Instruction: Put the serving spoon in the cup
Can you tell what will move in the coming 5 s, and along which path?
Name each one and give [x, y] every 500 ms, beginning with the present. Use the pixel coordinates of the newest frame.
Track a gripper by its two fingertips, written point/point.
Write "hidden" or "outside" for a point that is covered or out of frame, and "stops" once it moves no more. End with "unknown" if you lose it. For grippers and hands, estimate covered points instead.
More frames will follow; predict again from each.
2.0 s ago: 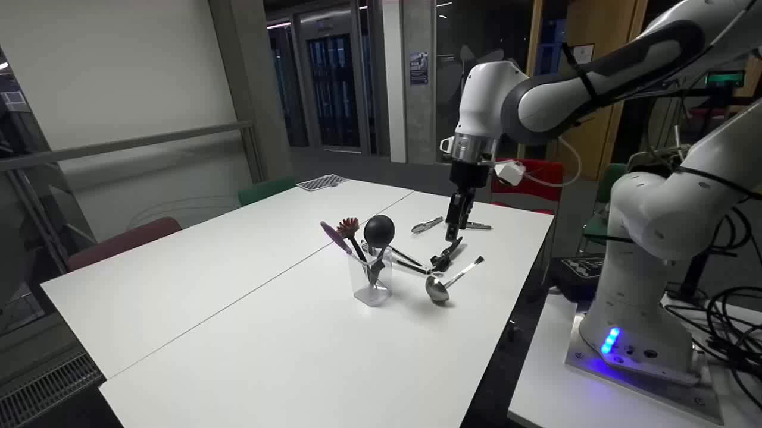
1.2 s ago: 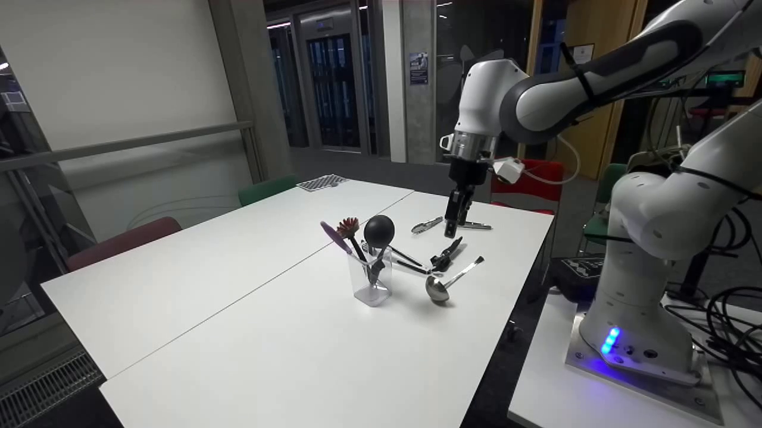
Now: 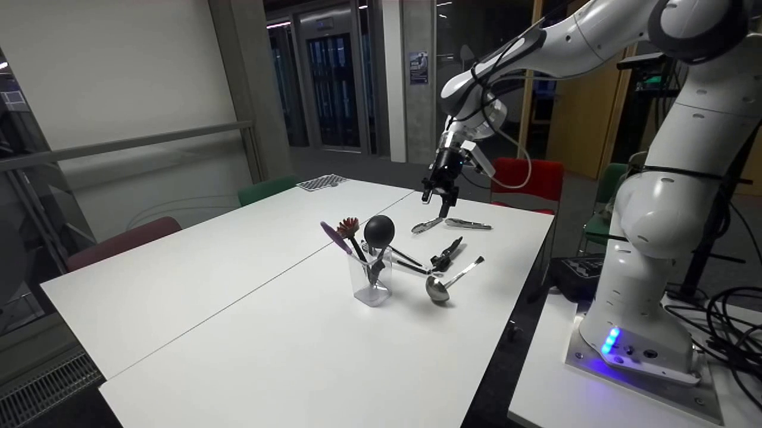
gripper: [442, 218]/[426, 205] [440, 219]/[424, 207] [443, 229]/[427, 218] [442, 242]/[427, 232] [433, 253]/[418, 242] [432, 254]/[416, 244] [435, 268]/[419, 258] [434, 281]/[418, 271] [430, 283]/[415, 273] [434, 288]/[420, 277] [440, 292]/[426, 282]

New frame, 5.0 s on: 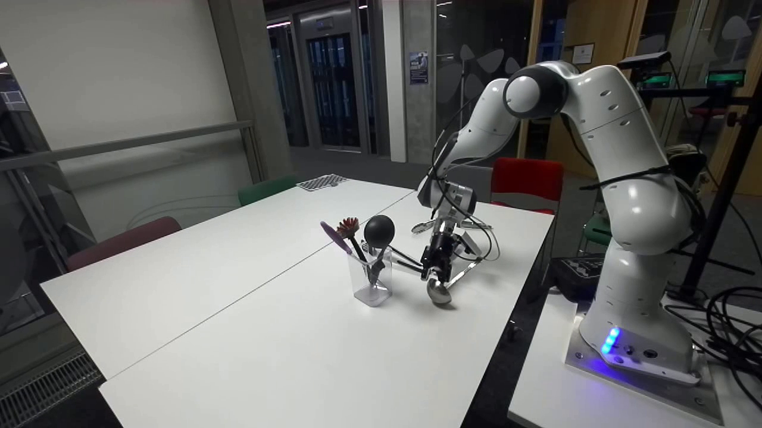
gripper: [440, 292]/[426, 282] [441, 290]/[427, 280] [436, 286]/[425, 277] [433, 287]/[429, 284] [432, 286]/[432, 286] [433, 287]/[430, 285] [430, 283]/[421, 272] [428, 279]/[418, 263] [431, 285]/[420, 269] [432, 289]/[420, 273] [427, 291]/[419, 281]

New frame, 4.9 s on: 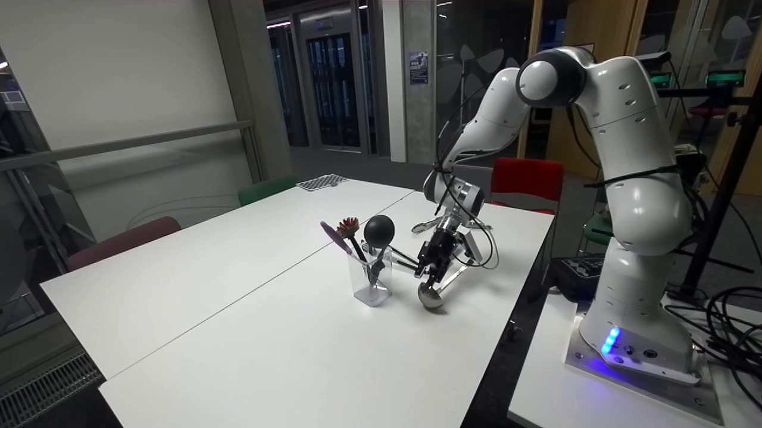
steel serving ladle: [442, 288] [437, 290] [437, 289] [439, 286] [442, 276] [443, 261] [435, 242] [444, 234] [467, 231] [486, 233] [480, 231]
gripper: [428, 291]/[419, 279] [424, 289]/[421, 286] [422, 288]/[422, 288] [429, 286]/[429, 286] [439, 277]/[439, 277] [443, 264]/[443, 264] [429, 248]/[429, 248] [441, 248]/[441, 248] [481, 237]/[481, 237] [503, 225]/[504, 225] [484, 205]/[485, 205]

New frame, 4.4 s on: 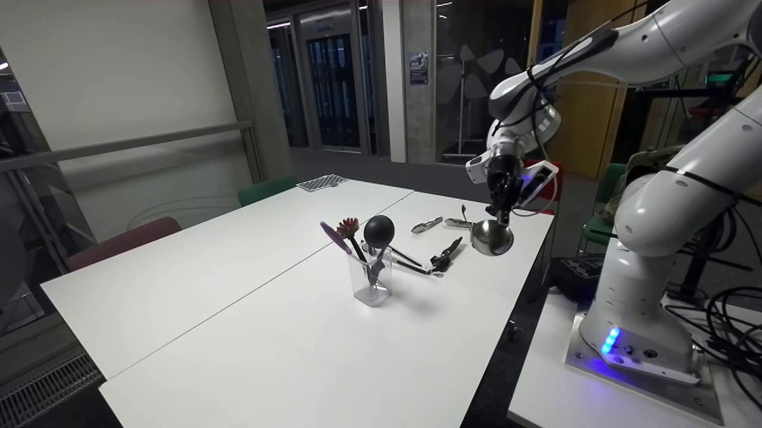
steel serving ladle: [487, 233] [481, 231] [475, 230] [468, 229] [452, 198] [437, 174] [415, 164] [395, 154] [395, 147] [392, 146] [397, 130]
gripper: [503, 229]/[503, 229] [489, 208]/[490, 207] [480, 208]/[480, 208] [477, 217]/[477, 217] [458, 192]/[459, 191] [456, 159]/[457, 159] [419, 169]/[419, 169] [392, 163]/[392, 163] [387, 161]/[387, 161] [384, 167]/[384, 168] [405, 138]/[405, 138]

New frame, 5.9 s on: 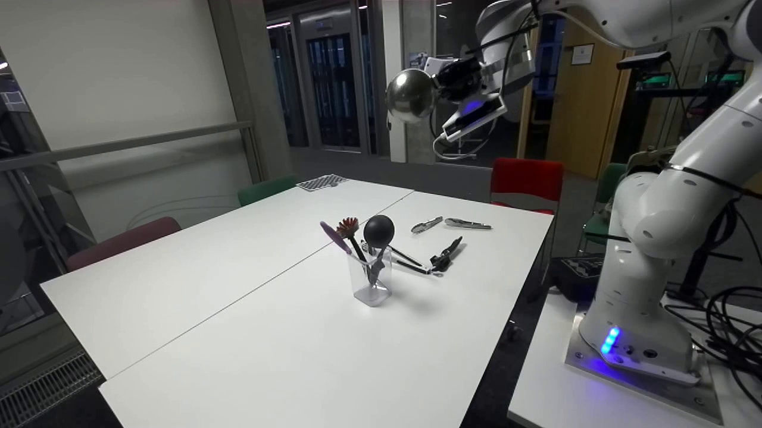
steel serving ladle: [407, 100] [387, 107] [379, 118] [375, 133] [373, 149] [378, 146] [375, 154] [371, 163] [370, 172] [371, 183] [369, 195]
gripper: [433, 88]/[434, 87] [410, 85]/[410, 84] [399, 93]/[399, 92] [391, 108]/[392, 107] [384, 126]/[384, 126] [394, 119]/[395, 118] [397, 139]/[397, 138] [387, 142]/[387, 142] [383, 141]/[383, 141] [382, 155]/[383, 154] [379, 165]/[379, 165]

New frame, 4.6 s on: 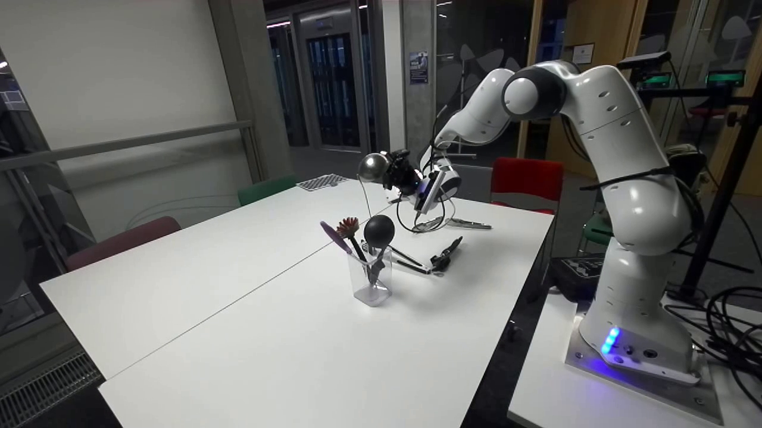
steel serving ladle: [370, 185] [369, 197] [367, 208] [368, 214] [369, 221] [371, 226] [369, 232] [381, 230] [399, 229] [402, 236] [404, 242]
red pasta server: [356, 245] [356, 245] [357, 245] [359, 244] [361, 242] [364, 241] [368, 240] [368, 241] [371, 241] [381, 241] [391, 241]
gripper: [382, 157]/[382, 157] [378, 167]/[378, 167] [375, 180]/[375, 179] [376, 187]/[376, 186] [377, 192]/[377, 192] [377, 198]/[377, 197] [366, 202]/[366, 186] [384, 202]/[381, 175] [395, 199]/[392, 190] [382, 187]/[382, 187] [379, 186]/[377, 184]

